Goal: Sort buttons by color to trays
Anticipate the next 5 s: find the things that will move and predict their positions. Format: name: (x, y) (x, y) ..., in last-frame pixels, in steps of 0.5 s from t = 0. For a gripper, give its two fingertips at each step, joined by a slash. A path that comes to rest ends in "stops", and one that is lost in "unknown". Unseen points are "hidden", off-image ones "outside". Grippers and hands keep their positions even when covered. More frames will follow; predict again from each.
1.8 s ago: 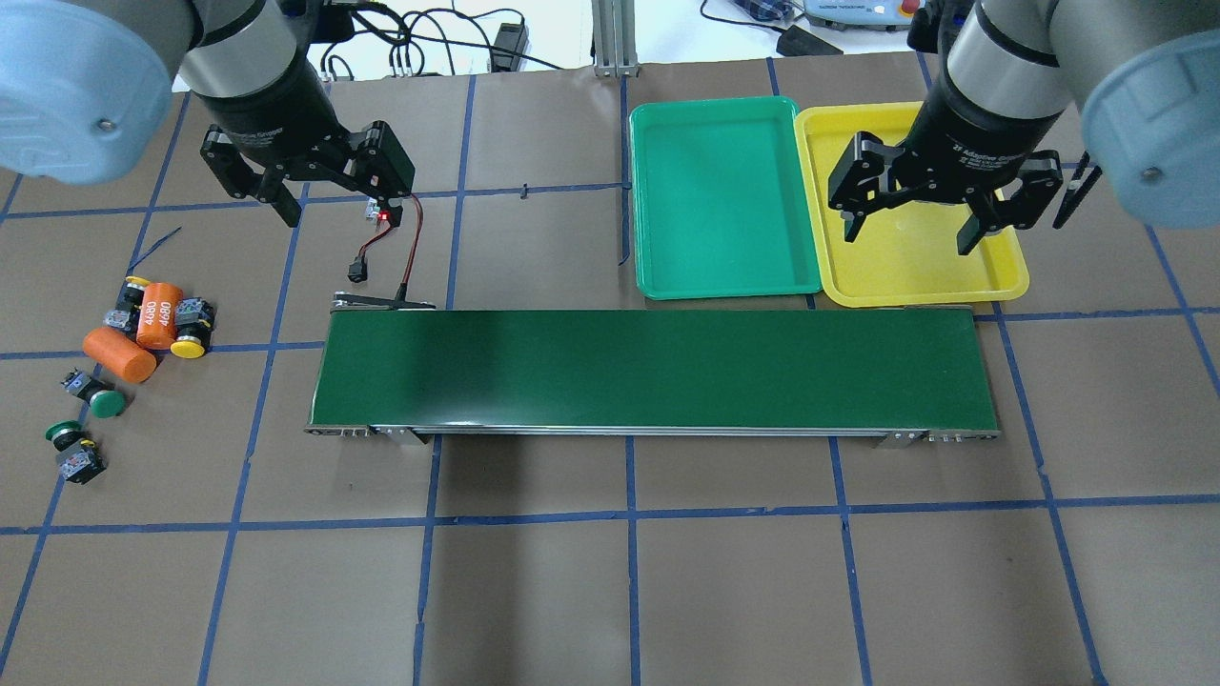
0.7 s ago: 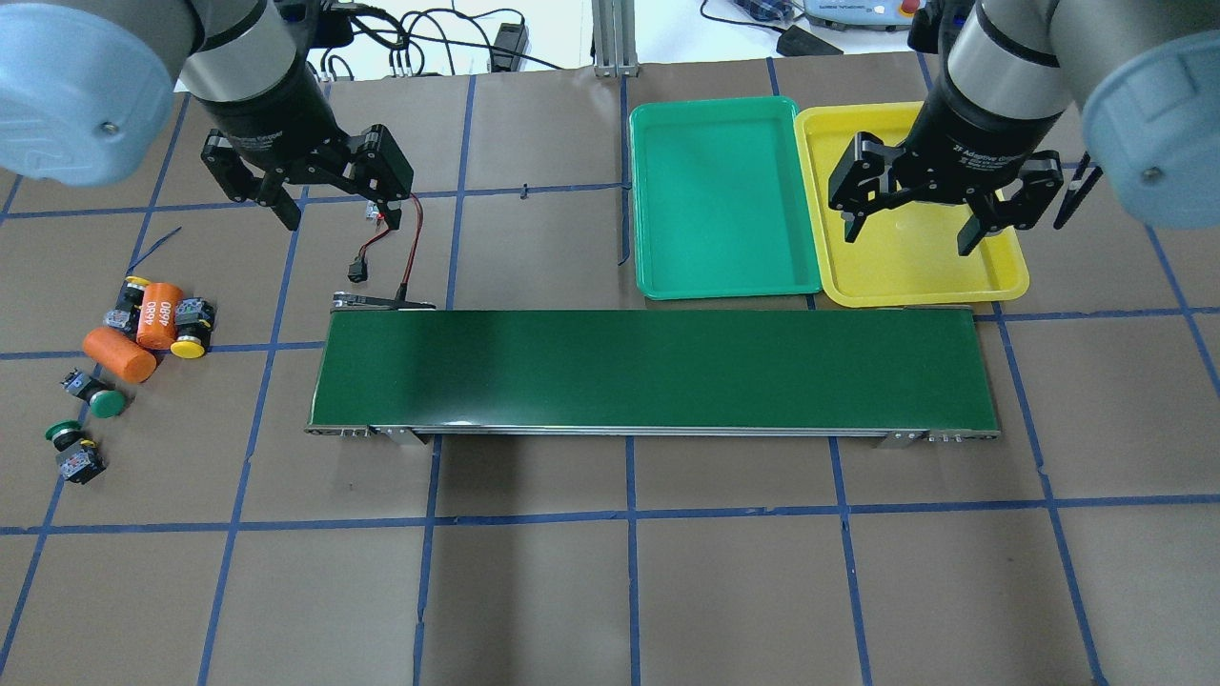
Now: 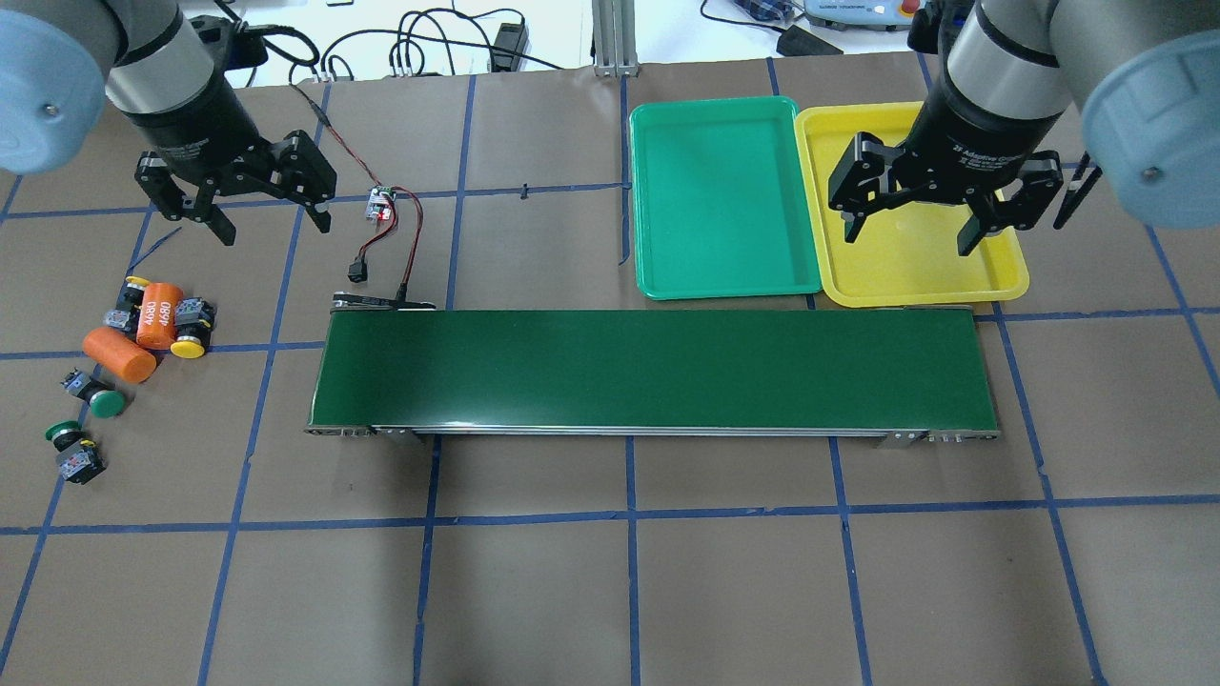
robot's left gripper: (241, 243)/(327, 230) (173, 269)/(252, 247) (166, 285)/(234, 266) (174, 317)/(237, 304) (175, 327)/(236, 315) (181, 331)/(242, 319) (179, 333)/(240, 322) (175, 329)/(236, 319) (178, 334)/(239, 324) (192, 334)/(223, 330) (194, 330)/(221, 325)

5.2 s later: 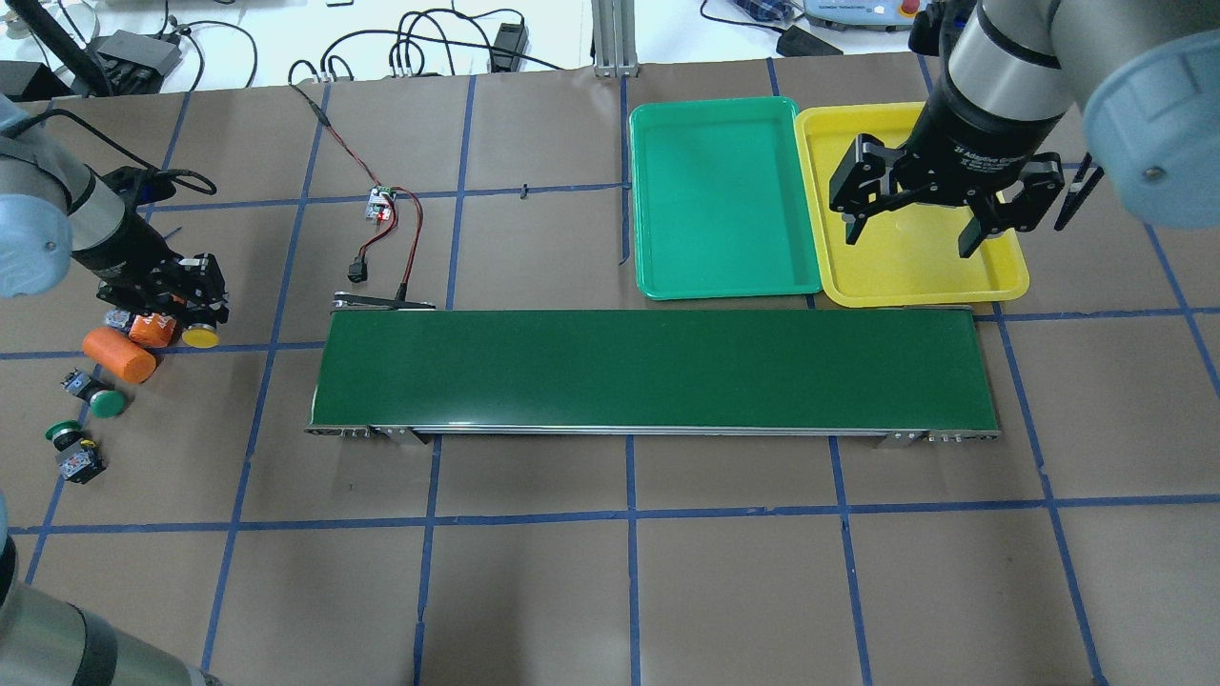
yellow push button: (200, 314) (270, 303) (347, 312) (371, 334) (391, 347) (403, 347) (413, 345) (428, 345) (444, 345) (457, 345) (472, 345)
robot's left gripper: (205, 326)/(232, 320) (306, 309)/(336, 298) (347, 335)/(373, 314) (382, 370)/(401, 346) (385, 362)/(408, 330) (336, 349)/(390, 299) (211, 303)/(282, 274) (145, 285)/(213, 283) (146, 290)/(194, 308) (144, 310)/(196, 322) (147, 322)/(200, 328)

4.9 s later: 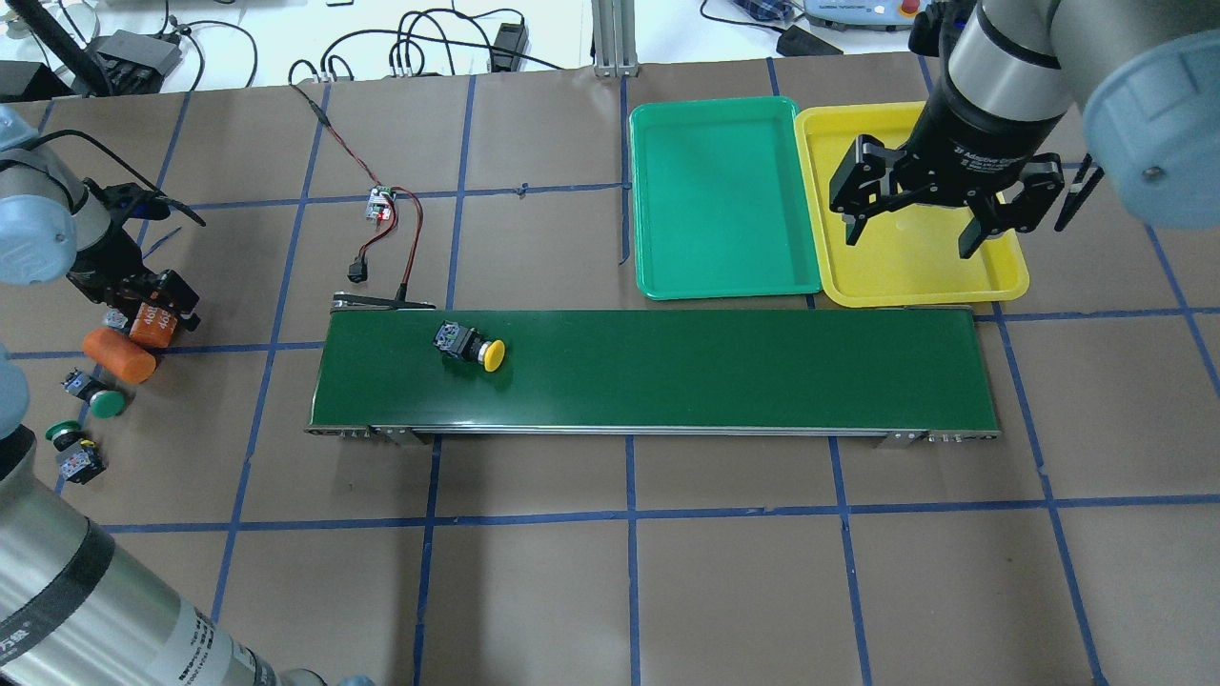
yellow push button: (471, 345) (483, 345) (495, 345) (510, 345) (524, 345) (538, 347) (550, 347) (563, 347) (577, 347) (590, 347) (604, 347)
orange cylinder marked 4680: (158, 316) (176, 309) (224, 295) (307, 318) (378, 340) (399, 353) (406, 354) (422, 360) (438, 365) (453, 367) (467, 366)
robot's left gripper: (145, 321)/(199, 327) (168, 319)/(197, 323) (223, 302)/(250, 311) (303, 319)/(324, 341) (376, 334)/(389, 364) (394, 347)/(404, 378) (386, 338)/(400, 375) (257, 309)/(292, 357) (165, 312)/(203, 348) (168, 305)/(206, 338) (163, 306)/(206, 336)

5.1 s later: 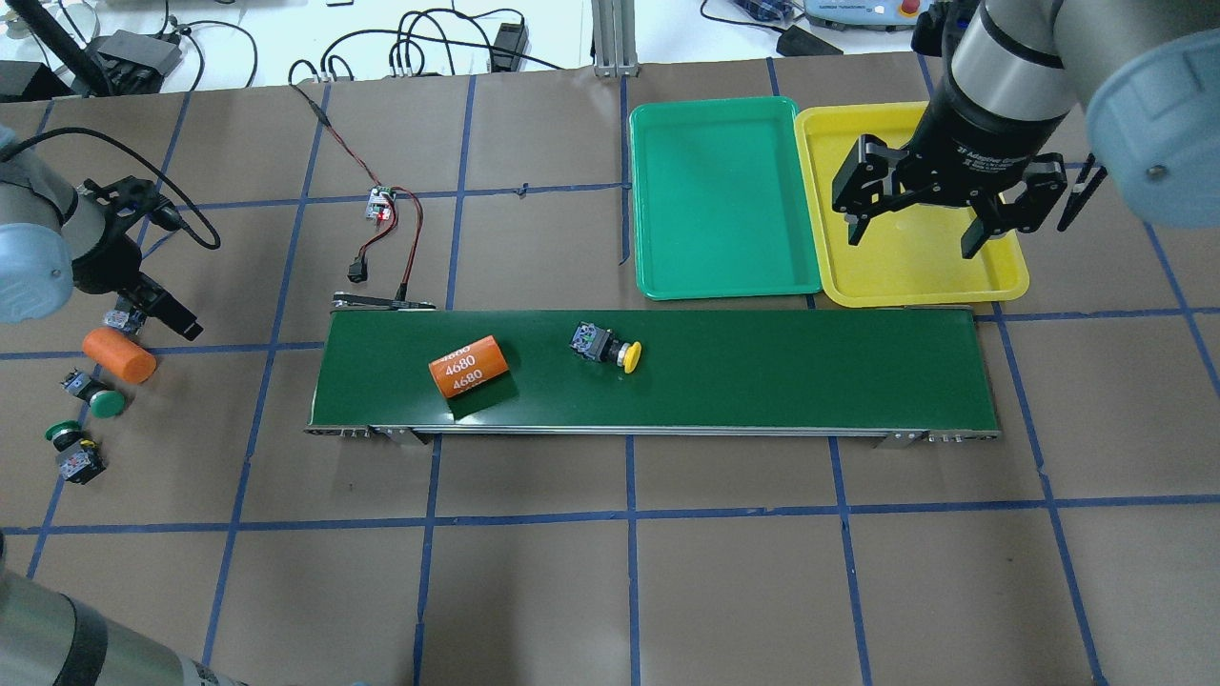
yellow push button: (606, 347) (616, 347) (635, 347) (650, 347) (664, 347) (678, 347) (693, 347) (705, 347) (719, 347) (735, 347) (749, 347)
orange cylinder marked 4680: (469, 366) (479, 366) (496, 366) (511, 366) (526, 366) (540, 365) (554, 364) (568, 364) (582, 364) (595, 363) (609, 361)
yellow push button: (128, 305) (129, 305) (131, 305) (130, 305) (143, 268) (225, 294) (316, 330) (363, 347) (387, 356) (403, 359) (417, 359)
robot's left gripper: (156, 305)/(200, 334) (110, 274)/(164, 294) (94, 313)/(148, 323) (111, 325)/(146, 330) (132, 294)/(155, 299) (230, 282)/(249, 295) (301, 335)/(310, 358) (349, 345)/(354, 372) (355, 329)/(363, 378) (274, 288)/(297, 348) (131, 275)/(174, 318)
robot's right gripper: (857, 237)/(959, 250) (856, 237)/(959, 250) (856, 236)/(959, 250) (859, 232)/(962, 244) (857, 221)/(960, 234) (847, 233)/(948, 245) (830, 274)/(924, 283) (818, 313)/(902, 305) (821, 342)/(881, 302) (847, 369)/(878, 307) (860, 390)/(869, 322)

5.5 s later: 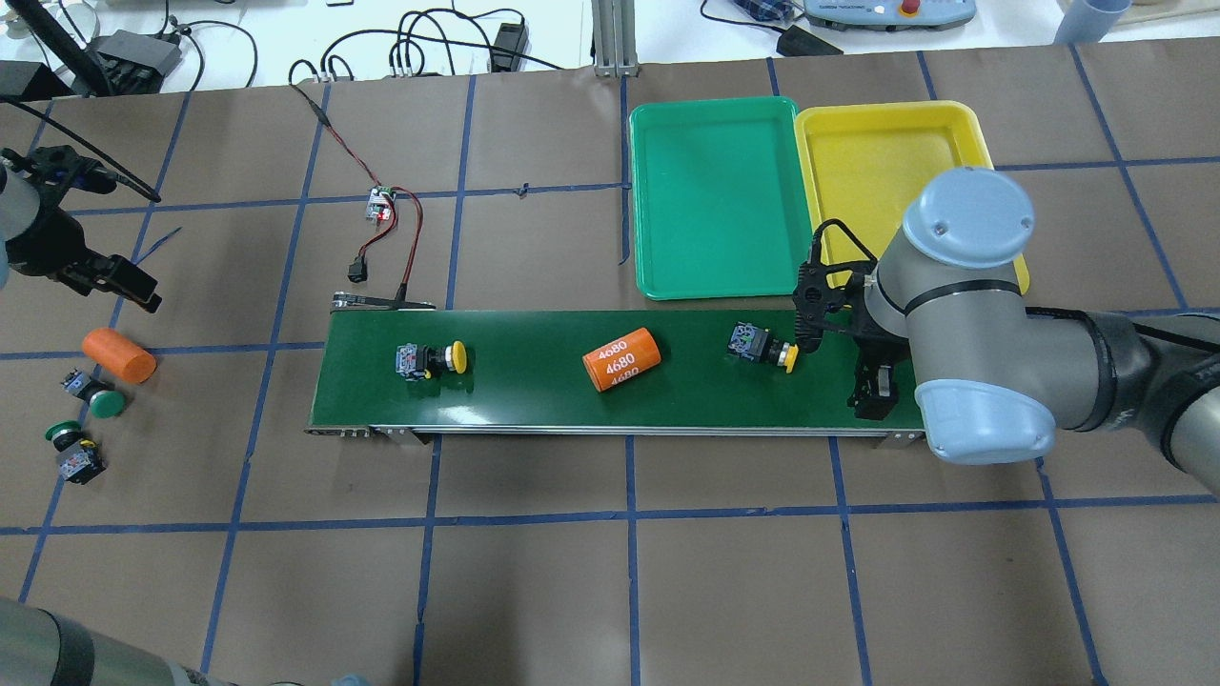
yellow push button: (762, 347) (778, 347) (793, 347) (809, 346) (822, 346) (833, 348) (835, 345) (864, 304) (914, 267) (931, 268) (948, 268)
orange cylinder marked 4680: (621, 358) (636, 358) (651, 358) (666, 358) (681, 358) (696, 358) (709, 358) (728, 358) (742, 358) (758, 358) (773, 358)
yellow push button: (431, 360) (445, 360) (459, 360) (473, 360) (489, 360) (504, 360) (516, 360) (534, 360) (548, 360) (562, 360) (577, 360)
plain orange cylinder: (118, 354) (120, 355) (121, 356) (118, 358) (114, 360) (116, 360) (120, 355) (158, 331) (228, 309) (294, 327) (360, 345)
robot's left gripper: (97, 294)/(158, 309) (63, 310)/(136, 307) (84, 336)/(149, 319) (95, 349)/(156, 329) (79, 348)/(141, 327) (102, 362)/(156, 343) (120, 367)/(157, 353) (146, 337)/(179, 321) (245, 330)/(277, 305) (345, 362)/(373, 333) (377, 367)/(400, 337)
robot's right gripper: (856, 399)/(858, 332) (852, 401)/(854, 331) (850, 402)/(852, 332) (850, 400)/(853, 331) (848, 401)/(851, 332) (845, 397)/(848, 339) (845, 370)/(846, 344) (862, 318)/(862, 293) (949, 279)/(944, 256) (984, 280)/(976, 257) (988, 290)/(970, 238)

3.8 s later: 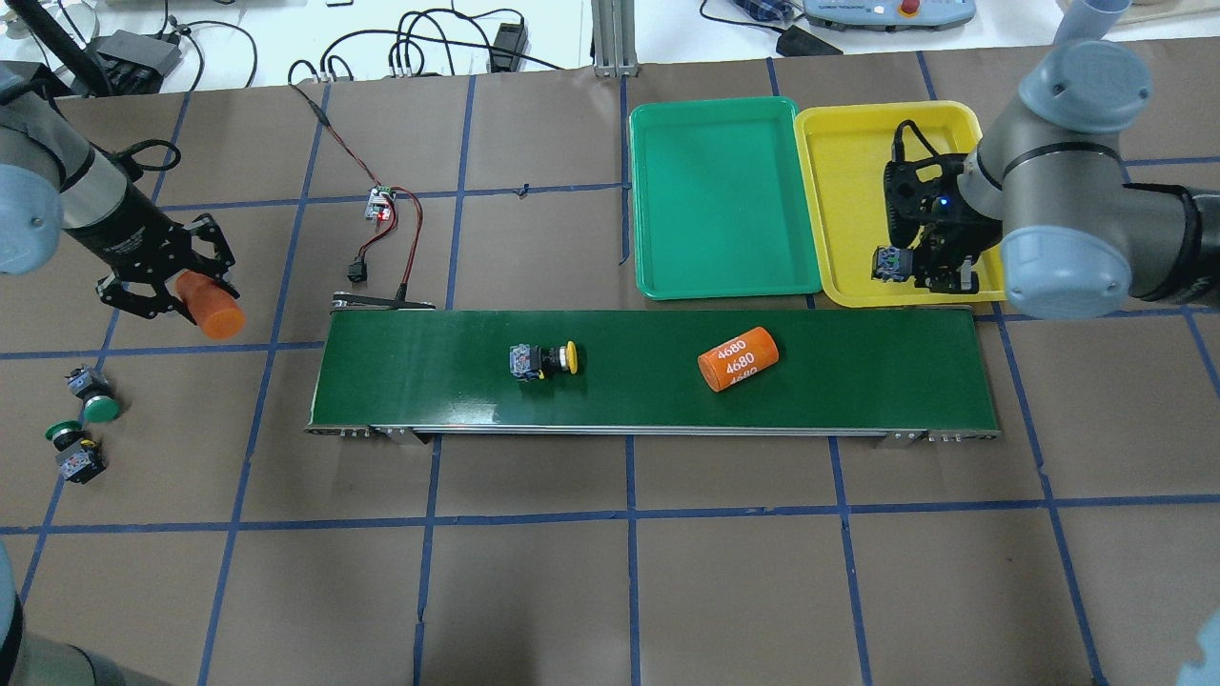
yellow push button: (909, 267) (926, 267) (943, 268) (955, 269) hidden hidden hidden hidden hidden hidden hidden
orange cylinder marked 4680: (738, 358) (753, 358) (768, 358) (785, 358) (799, 357) (813, 355) (827, 354) (842, 356) (853, 356) (866, 356) (882, 356)
yellow push button: (543, 360) (558, 360) (572, 360) (589, 360) (603, 360) (618, 360) (632, 360) (647, 360) (660, 360) (675, 360) (691, 360)
plain orange cylinder: (208, 303) (274, 321) (340, 339) (392, 353) (409, 350) (425, 348) (440, 347) (454, 347) (466, 347) (480, 347) (496, 347)
robot's left gripper: (206, 322)/(239, 300) (323, 355)/(352, 326) (369, 368)/(394, 339) (383, 375)/(406, 345) (352, 362)/(397, 308) (235, 341)/(294, 292) (124, 337)/(188, 297) (40, 358)/(103, 322) (45, 388)/(104, 351) (69, 400)/(122, 366) (94, 385)/(114, 372)
robot's right gripper: (922, 283)/(919, 260) (982, 278)/(975, 256) (986, 286)/(973, 249) (991, 300)/(968, 237) (948, 338)/(923, 271) (877, 373)/(862, 304) (857, 381)/(845, 312) (851, 392)/(838, 323) stops

